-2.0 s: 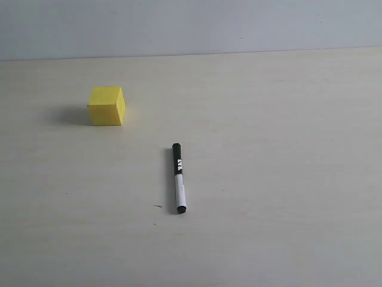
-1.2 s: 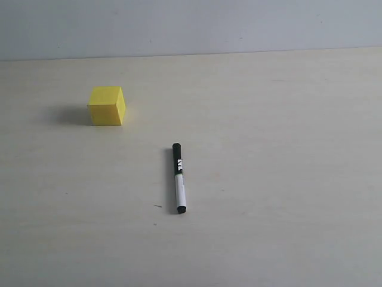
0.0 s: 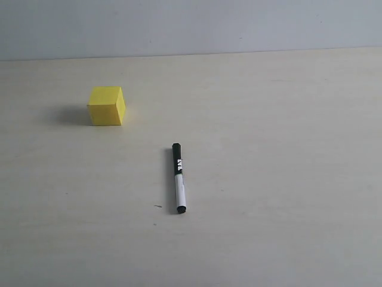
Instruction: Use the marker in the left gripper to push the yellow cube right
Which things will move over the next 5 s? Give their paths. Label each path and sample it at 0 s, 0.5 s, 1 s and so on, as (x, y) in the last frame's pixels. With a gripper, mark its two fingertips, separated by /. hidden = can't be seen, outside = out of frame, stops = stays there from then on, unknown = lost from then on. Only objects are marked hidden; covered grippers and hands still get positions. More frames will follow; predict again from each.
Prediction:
robot's left gripper: outside outside outside (40, 140)/(89, 122) (140, 129)/(184, 122) (166, 119)/(206, 116) (174, 107)/(210, 105) (157, 140)/(189, 139) (164, 183)/(196, 182) (175, 178)/(206, 180) (159, 171)/(190, 171)

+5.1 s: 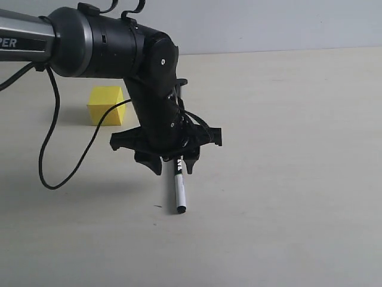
robot's left gripper: (159, 171)/(190, 170) (164, 185)/(195, 184) (165, 189)/(196, 188) (172, 189)/(189, 188) (167, 189)/(194, 188) (168, 188)/(195, 187) (170, 190)/(197, 189) (170, 190)/(197, 190) (168, 191)/(195, 191) (169, 191)/(196, 191) (177, 190)/(188, 191)

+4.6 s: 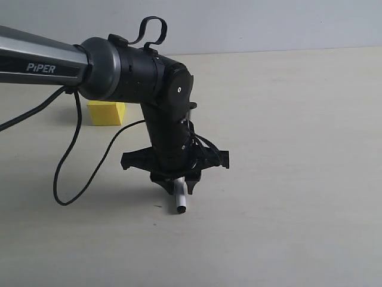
yellow cube: (107, 106) (107, 106) (107, 106) (107, 106) (107, 106) (107, 106) (107, 106) (107, 106) (107, 106) (116, 106) (126, 106)
black and white marker: (179, 178) (183, 177) (180, 168) (175, 157) (164, 144) (136, 124) (69, 95) (30, 96) (38, 105) (45, 107) (52, 108)
robot's left gripper: (172, 191)/(192, 191) (178, 190)/(189, 190) (179, 171)/(190, 176) (153, 166)/(158, 176) (158, 144)/(162, 153) (114, 115)/(114, 125) (45, 93)/(44, 101) (13, 93)/(10, 102) (25, 103)/(23, 110) (29, 104)/(27, 111) (66, 102)/(63, 109)

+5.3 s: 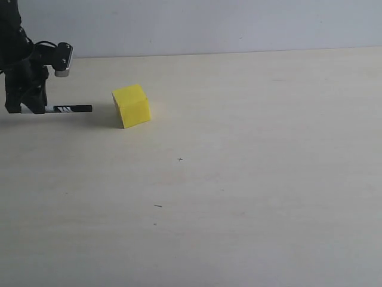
yellow cube: (131, 106) (146, 102) (148, 102) (169, 97) (169, 97) (169, 97) (173, 97) (182, 98) (200, 98) (212, 99) (217, 100)
black and white marker: (55, 109) (97, 108) (87, 106) (109, 102) (104, 98) (106, 94) (109, 96) (115, 94) (143, 93) (144, 93) (163, 96)
robot's left gripper: (43, 106)/(41, 112) (83, 105)/(81, 112) (73, 106)/(72, 113) (98, 100)/(96, 107) (93, 92)/(91, 99) (96, 90)/(94, 97) (102, 91)/(100, 98) (122, 90)/(120, 97) (127, 90)/(125, 97) (133, 89)/(131, 97) (152, 90)/(150, 98)

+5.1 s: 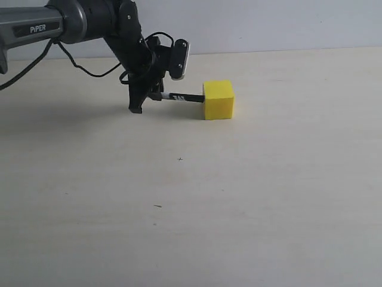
yellow cube: (218, 100) (221, 100) (222, 100) (236, 101) (238, 101) (239, 101) (245, 102) (246, 102) (251, 102) (256, 101) (267, 100)
black and white marker: (169, 96) (165, 94) (172, 97) (182, 94) (182, 98) (179, 96) (194, 96) (187, 97) (197, 98) (206, 100) (210, 99)
robot's left gripper: (159, 91)/(157, 99) (149, 90)/(148, 98) (156, 93)/(155, 101) (167, 88)/(166, 96) (175, 96)/(173, 103) (163, 91)/(162, 99) (179, 90)/(178, 98) (174, 94)/(174, 101) (172, 104)/(172, 112) (174, 105)/(174, 113) (193, 96)/(194, 104)

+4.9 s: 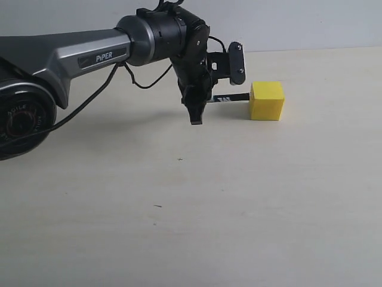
black and white marker: (215, 99) (200, 100) (201, 100) (162, 85) (170, 130) (190, 164) (175, 163) (181, 165) (180, 169) (179, 172) (177, 173)
robot's left gripper: (200, 94)/(201, 103) (186, 97)/(187, 105) (187, 96)/(187, 104) (147, 87)/(153, 94) (160, 136)/(170, 139) (185, 176)/(196, 175) (172, 176)/(183, 174) (178, 178)/(188, 175) (175, 181)/(186, 179) (175, 186)/(187, 183) (171, 186)/(191, 182)

